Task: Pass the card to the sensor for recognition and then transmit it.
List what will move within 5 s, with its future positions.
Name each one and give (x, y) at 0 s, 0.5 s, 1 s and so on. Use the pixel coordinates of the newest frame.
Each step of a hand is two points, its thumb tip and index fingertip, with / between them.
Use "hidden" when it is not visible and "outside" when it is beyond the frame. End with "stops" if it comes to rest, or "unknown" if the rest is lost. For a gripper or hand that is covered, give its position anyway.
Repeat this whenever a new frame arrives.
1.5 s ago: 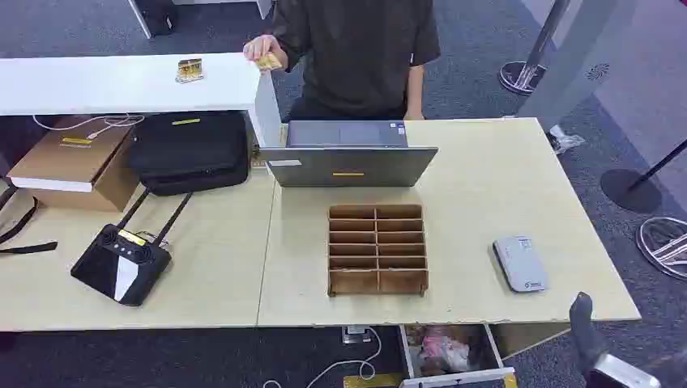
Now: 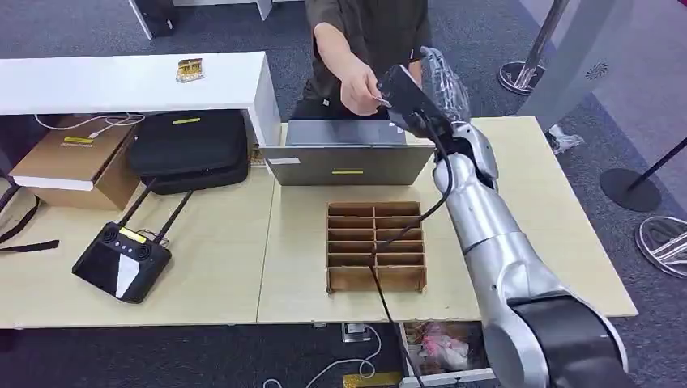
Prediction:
yellow printed card: (388, 103) (396, 95) (405, 87) (445, 86) (525, 98) (543, 164) (561, 230) (545, 233) (529, 235) (523, 235) (552, 169)
robot hand: (395, 99)/(425, 49) (403, 95)/(419, 61) (410, 91)/(413, 73) (452, 84)/(469, 74) (529, 95)/(550, 87) (547, 162)/(566, 155) (565, 229)/(582, 223) (548, 232)/(564, 224) (532, 234)/(547, 226) (526, 234)/(540, 225) (560, 176)/(579, 158)
human hand on the left: (379, 103)/(381, 98) (360, 71)/(366, 74) (341, 39)/(351, 50) (290, 122)/(286, 131) (289, 122)/(284, 131) (289, 122)/(285, 131) (290, 122)/(286, 131) (290, 122)/(286, 131) (290, 122)/(286, 131) (290, 122)/(286, 131) (328, 95)/(325, 113)

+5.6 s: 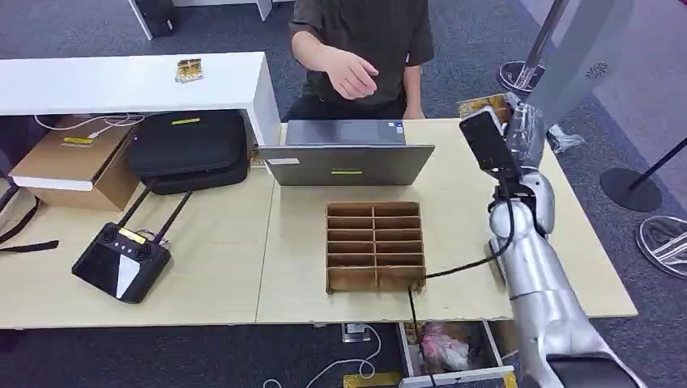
yellow printed card: (484, 109) (455, 98) (426, 87) (326, 74) (246, 65) stops
robot hand: (495, 118)/(510, 96) (463, 106)/(477, 83) (432, 94)/(444, 70) (437, 112)/(468, 67) (441, 125)/(486, 64) outside outside outside outside (426, 299)/(459, 247) (417, 291)/(442, 247)
human hand on the left: (378, 73)/(375, 90) (391, 80)/(390, 92) (405, 87)/(406, 94) (325, 65)/(320, 72) (263, 50)/(253, 54) (266, 60)/(255, 54) (269, 59)/(256, 54) (267, 59)/(253, 55) stops

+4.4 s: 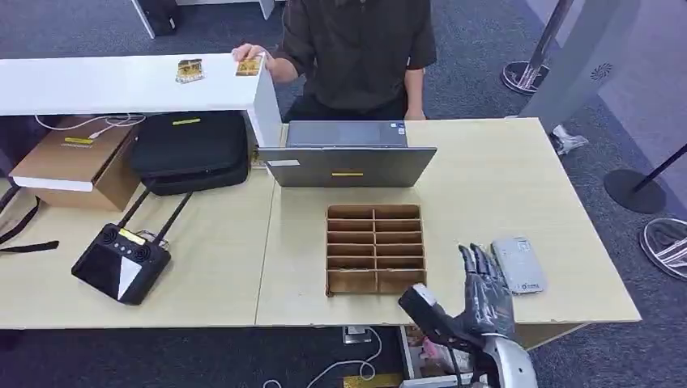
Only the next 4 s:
yellow printed card: hidden hidden hidden hidden (405, 267) (482, 232) (484, 179) (463, 124) (441, 69)
robot hand: (427, 300)/(463, 247) (419, 292)/(445, 247) (410, 285)/(428, 247) (405, 277)/(414, 248) (411, 269)/(415, 253) (502, 239)/(504, 228) (504, 188)/(507, 176) (479, 132)/(484, 118) (455, 76)/(461, 61)
human hand on the left: (264, 60)/(248, 58) (264, 60)/(248, 57) (263, 61)/(248, 56) (263, 61)/(248, 56) (263, 61)/(249, 56) (263, 61)/(248, 56) (305, 62)/(295, 57) (358, 62)/(354, 58) (410, 63)/(412, 59)

